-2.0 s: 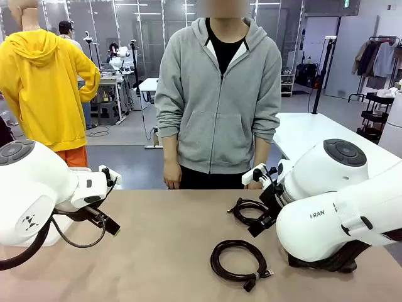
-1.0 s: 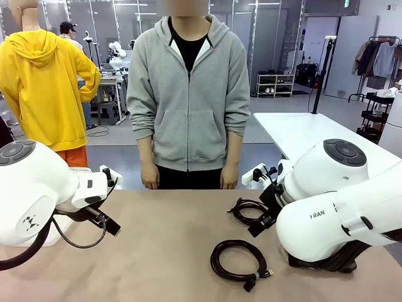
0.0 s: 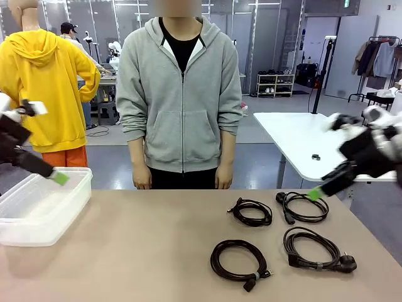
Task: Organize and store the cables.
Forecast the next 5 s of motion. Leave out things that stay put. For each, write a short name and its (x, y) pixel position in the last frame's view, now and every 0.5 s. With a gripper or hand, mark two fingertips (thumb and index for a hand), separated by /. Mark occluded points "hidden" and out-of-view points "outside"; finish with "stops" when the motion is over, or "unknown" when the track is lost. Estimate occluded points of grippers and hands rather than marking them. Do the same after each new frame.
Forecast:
black power cord with angled connector: (318, 250) (318, 250) (318, 250) (318, 250) (318, 250) (318, 250) (318, 250) (318, 250) (318, 250) (318, 250) (311, 231)
black power cord with straight connector: (303, 208) (303, 208) (303, 208) (303, 208) (301, 205) (264, 169) (241, 150) (218, 131) (234, 126) (284, 118) (282, 120)
hand on the left: (150, 185)/(148, 191) (154, 185)/(152, 192) (165, 184)/(162, 190) (179, 182)/(177, 187) (180, 179)/(178, 186) (208, 173)/(205, 179) (217, 150)/(218, 154) (227, 126)/(231, 130) (251, 120)/(253, 125) (298, 139)/(297, 145) (293, 128)/(295, 133)
hand on the right: (216, 184)/(219, 190) (221, 185)/(224, 190) (240, 188)/(247, 193) (277, 197)/(294, 200) (276, 202)/(291, 206) (258, 157)/(265, 160) (242, 140)/(249, 145) (225, 122)/(232, 130) (242, 114)/(247, 121) (269, 111)/(273, 115) (276, 108)/(280, 112)
robot's left gripper: (58, 182)/(46, 175) outside stops
robot's right gripper: (330, 182)/(318, 195) (399, 185)/(391, 196) (401, 186)/(392, 196) (401, 186)/(393, 196) (401, 187)/(393, 196) (379, 198)/(373, 213) (349, 230)/(349, 253) (333, 245)/(333, 267) (321, 253)/(322, 276) (317, 265)/(318, 274) (317, 262)/(317, 267)

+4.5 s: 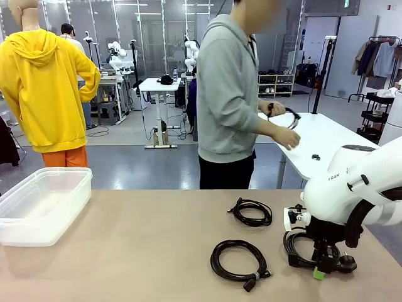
black power cord with angled connector: (318, 250) (311, 231) (304, 212) (273, 200) (217, 212) (186, 235) (183, 251) stops
black power cord with straight connector: (284, 118) (282, 120) (281, 122) hidden hidden (240, 129) (218, 137) (221, 132) (224, 132) (228, 132) (231, 131)
hand on the left: (298, 139)/(297, 145) (293, 128)/(295, 133) (289, 117)/(293, 121) (278, 107)/(283, 111) outside (233, 113)/(236, 117) (204, 116)/(207, 120) (209, 116)/(213, 119) (215, 115)/(219, 119) (222, 115)/(225, 119) (227, 115)/(230, 118)
hand on the right: (269, 111)/(273, 115) (276, 108)/(280, 112) (283, 104)/(288, 109) outside outside (236, 112)/(240, 117) (215, 120)/(219, 126) (217, 113)/(220, 120) (224, 113)/(226, 120) (232, 112)/(232, 120) (238, 111)/(237, 119)
robot's right gripper: (317, 265)/(318, 274) (317, 262)/(317, 267) (314, 233)/(315, 237) (273, 211)/(272, 215) (204, 224)/(203, 229) (184, 248)/(183, 252) (182, 260)/(180, 270) (181, 245)/(177, 270) (183, 234)/(178, 260) (226, 200)/(223, 224) (325, 191)/(328, 212)

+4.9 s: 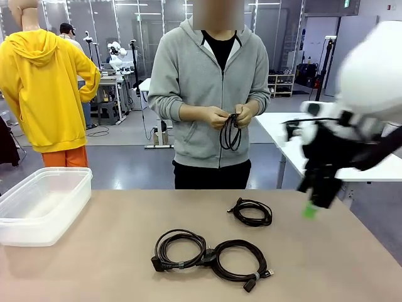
black power cord with straight connector: (231, 131) (233, 131) (235, 131) (237, 131) (234, 130) (230, 130) (230, 129) (231, 128) (231, 129) (234, 127) (235, 124)
hand on the left: (227, 115)/(229, 118) (227, 115)/(231, 119) (228, 116)/(232, 120) (229, 116)/(233, 120) (231, 109)/(236, 108) (229, 106)/(234, 109) (229, 106)/(233, 108) (230, 107)/(234, 109) (231, 109)/(235, 111) stops
hand on the right: (238, 111)/(237, 120) (239, 111)/(238, 119) (239, 111)/(240, 118) (240, 111)/(241, 118) (240, 109)/(239, 116) (235, 109)/(233, 116) (237, 107)/(233, 115) (237, 106)/(234, 113) (237, 106)/(235, 113) (235, 104)/(236, 111) (236, 102)/(238, 108)
robot's left gripper: outside outside outside (28, 185)/(16, 177) (114, 181)/(101, 169) (169, 216)/(158, 199) (167, 248)/(167, 224) (171, 251)/(172, 227) (171, 263)/(172, 240) (182, 270)/(182, 245) (183, 274)/(182, 263)
robot's right gripper: (308, 192)/(311, 214) (386, 192)/(383, 207) (398, 197)/(391, 210) stops

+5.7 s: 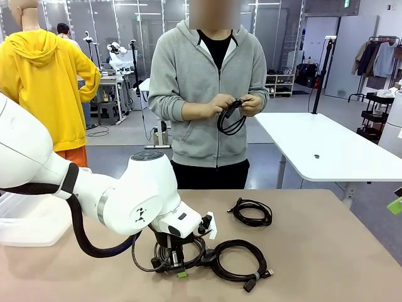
black power cord with angled connector: (183, 252) (177, 242) (164, 195) (163, 193) (135, 177) (76, 155) (40, 156) (39, 170) (42, 186) (41, 200) (40, 205)
black power cord with straight connector: (232, 118) (230, 122) (228, 124) (226, 125) (223, 127) (219, 129) (211, 128) (204, 133) (218, 152) (275, 185) (314, 218)
hand on the left: (223, 109)/(236, 103) (227, 108)/(238, 106) (230, 109)/(235, 110) (227, 106)/(232, 105) (224, 111)/(229, 112) (217, 116)/(223, 120) (209, 114)/(213, 119) (197, 125)/(199, 133) (207, 149)/(208, 160) (211, 172)/(210, 181) (200, 181)/(198, 187)
hand on the right: (241, 99)/(242, 104) (238, 107)/(239, 113) (236, 106)/(236, 113) (233, 109)/(231, 115) (228, 109)/(228, 115) (220, 108)/(221, 115) (213, 108)/(214, 114) (212, 122)/(209, 131) (228, 146)/(221, 151) (269, 176)/(272, 178) (292, 193)/(301, 199)
robot's left gripper: (183, 273)/(183, 268) (179, 265)/(179, 261) (162, 210)/(163, 206) (162, 207)/(163, 203) (136, 193)/(138, 189) (65, 165)/(68, 162) (28, 170)/(32, 166) (37, 187)/(40, 183) (37, 202)/(39, 198) (35, 211)/(43, 199) (32, 210)/(41, 196)

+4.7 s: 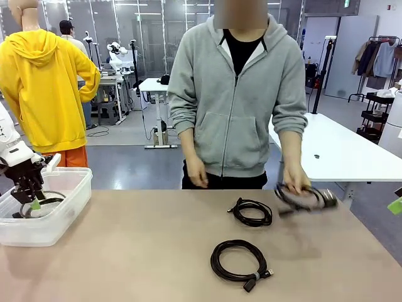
black power cord with straight connector: (306, 200) (319, 230) (329, 254) stops
small coiled black USB cable: (251, 213) (251, 213) (251, 213) (251, 213) (251, 213) (251, 213) (246, 205) (246, 183) (250, 153) (254, 122) (237, 125)
hand on the left: (206, 181)/(205, 187) (196, 181)/(193, 187) (186, 183)/(183, 190) (192, 186)/(188, 193) (204, 190)/(202, 197) (229, 205)/(237, 210) (234, 201)/(242, 203) (239, 179)/(243, 183) (246, 149)/(246, 156) (253, 119)/(249, 129) (236, 122)/(233, 132)
hand on the right: (290, 189)/(300, 193) (293, 196)/(302, 203) (285, 193)/(291, 201) (265, 179)/(269, 185) (258, 174)/(260, 180) (262, 171)/(262, 177) (268, 168)/(267, 175) (267, 156)/(266, 163) (263, 138)/(262, 146) (259, 119)/(258, 128) (243, 123)/(241, 131)
robot's left gripper: (33, 210)/(43, 194) (31, 210)/(40, 194) (30, 207)/(38, 190) (30, 208)/(39, 191) (32, 206)/(40, 190) (35, 180)/(35, 169) (2, 205)/(2, 188) outside stops

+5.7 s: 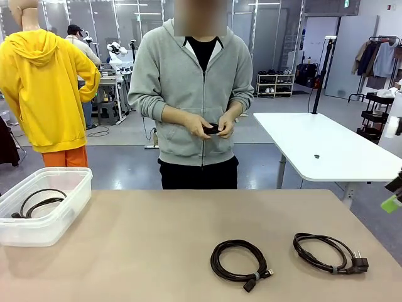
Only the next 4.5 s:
black power cord with straight connector: (329, 254) (329, 254) (329, 254) (329, 254) (329, 254) (329, 255) (329, 255) (332, 255) (337, 222) (317, 204)
small coiled black USB cable: (212, 128) (223, 126) (234, 124) (241, 120) (240, 116) (238, 116) (240, 116) (241, 113) (252, 120) (283, 121)
hand on the left: (211, 126)/(209, 137) (223, 124)/(222, 134) (236, 121)/(236, 130) (243, 118)/(244, 125) (241, 115)/(243, 119) (238, 115)/(239, 120) (240, 115)/(241, 119) (243, 111)/(244, 116) (259, 120)/(261, 125) (294, 151)/(297, 158)
hand on the right: (220, 128)/(219, 135) (229, 124)/(229, 132) (238, 121)/(239, 129) (244, 116)/(245, 125) (244, 111)/(243, 120) (242, 112)/(241, 120) (242, 112)/(240, 121) (248, 110)/(243, 120) (257, 114)/(259, 120) (273, 116)/(286, 119)
robot's right gripper: (388, 190)/(384, 207) (374, 185)/(375, 207) (366, 215)/(370, 241) (343, 234)/(348, 259) (337, 254)/(343, 280) (338, 267)/(343, 286) (335, 269)/(338, 282) (335, 270)/(336, 275) (338, 232)/(338, 237) (318, 210)/(319, 215)

